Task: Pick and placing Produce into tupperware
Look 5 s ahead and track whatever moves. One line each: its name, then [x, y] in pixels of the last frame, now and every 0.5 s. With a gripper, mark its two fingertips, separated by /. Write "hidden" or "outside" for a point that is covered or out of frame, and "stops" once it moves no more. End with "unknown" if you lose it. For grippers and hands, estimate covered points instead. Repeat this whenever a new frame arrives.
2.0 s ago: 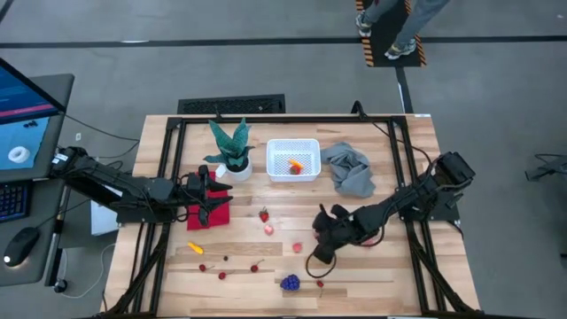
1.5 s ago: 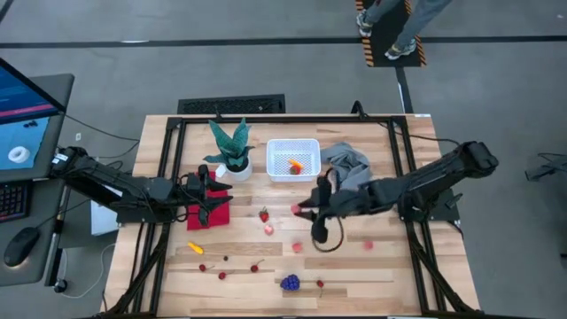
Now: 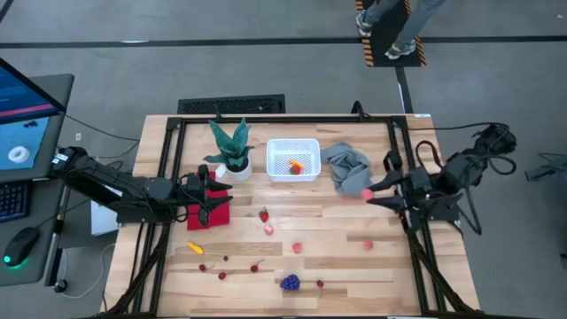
pink toy peach: [367, 194] [370, 190] [374, 186] [377, 182] [367, 177] [360, 168] [347, 160] [331, 153] [313, 150] [296, 149] [288, 159]
robot's right gripper: [369, 201]/[366, 191] [393, 174]/[390, 165] [390, 176]/[388, 168] [377, 187]/[376, 179] [363, 183]/[363, 176] [356, 173]/[357, 167] [349, 164]/[351, 160] [328, 156]/[330, 151] [300, 151]/[303, 147] [292, 152]/[296, 147] [292, 152]/[297, 146]

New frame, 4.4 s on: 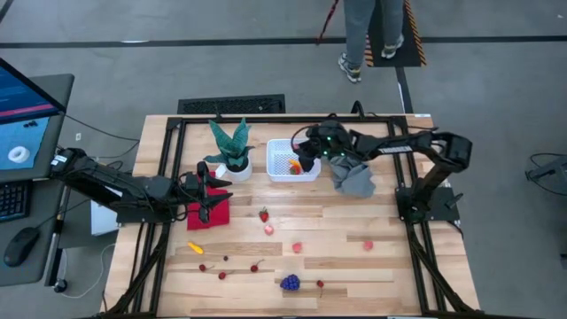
pink toy peach: [298, 147] [289, 159] stops
robot's right gripper: [293, 151]/[296, 147] [293, 152]/[297, 147] [292, 151]/[295, 145] [310, 187]/[311, 178] [314, 233]/[317, 221] [319, 260]/[326, 250] [344, 246]/[355, 238] [360, 242]/[372, 235] [364, 248]/[376, 241] stops

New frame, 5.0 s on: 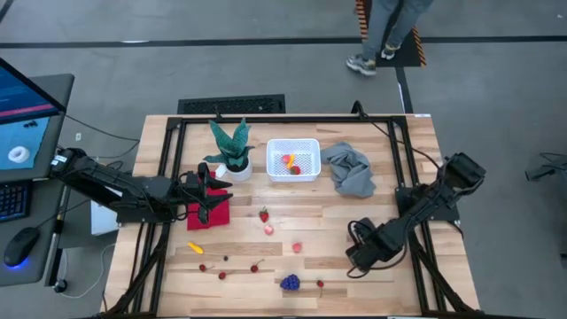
pink toy peach: hidden hidden hidden [344, 194] [360, 174] [368, 156] [360, 140] [336, 135] [317, 134] [301, 146] hidden
robot's right gripper: [363, 250]/[374, 244] [362, 244]/[368, 241] [339, 227]/[344, 222] [337, 197]/[340, 190] [357, 179]/[359, 172] [363, 159]/[366, 152] [359, 141]/[363, 134] [330, 139]/[333, 132] [312, 133]/[315, 130] [296, 151]/[299, 148] [294, 160]/[298, 156]

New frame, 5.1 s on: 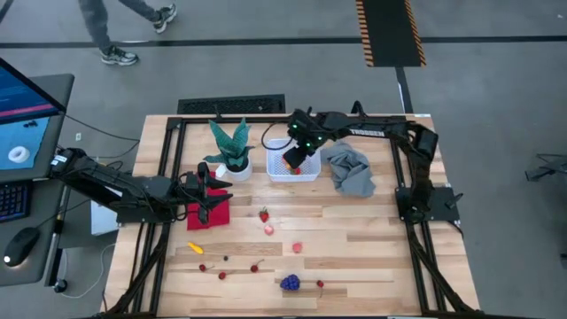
robot's right gripper: [293, 160]/[297, 157] [290, 160]/[297, 155] [292, 161]/[300, 154] [298, 148]/[304, 138] [314, 148]/[314, 132] [346, 151]/[344, 133] [369, 168]/[365, 149] [362, 188]/[358, 171] [356, 206]/[351, 189] [366, 203]/[362, 186] [370, 202]/[368, 185]

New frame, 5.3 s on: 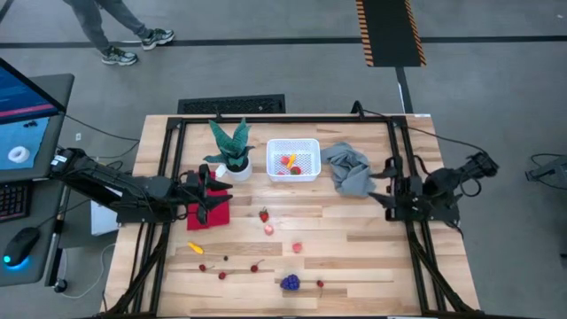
robot's left gripper: [233, 187]/[233, 196] [241, 191]/[242, 200] [256, 202]/[258, 216] [257, 202]/[259, 217] [258, 203]/[259, 217] [260, 205]/[260, 216] [260, 207]/[261, 214] [262, 213]/[262, 214] [261, 209]/[261, 215] [263, 209]/[263, 213] [267, 213]/[267, 213]
robot's right gripper: [367, 192]/[368, 175] [359, 178]/[363, 165] [359, 179]/[362, 166] [359, 180]/[362, 167] stops

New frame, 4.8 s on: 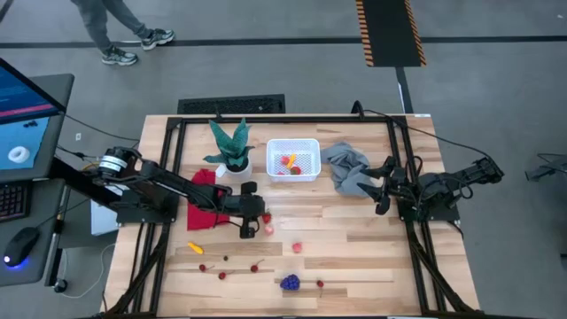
red toy strawberry: [267, 217] [265, 217] [264, 217] [265, 217] [265, 217] [265, 217] [266, 217] [267, 216] [273, 215] [289, 214] [268, 193]
robot's left gripper: [266, 213]/[266, 213] [268, 212]/[268, 212] [258, 209]/[258, 214] [256, 208]/[254, 217] [257, 206]/[254, 214] [259, 209]/[257, 215] [261, 211]/[258, 218] [262, 213]/[262, 214] [263, 210]/[263, 211] [280, 213]/[280, 214] [257, 192]/[257, 192]

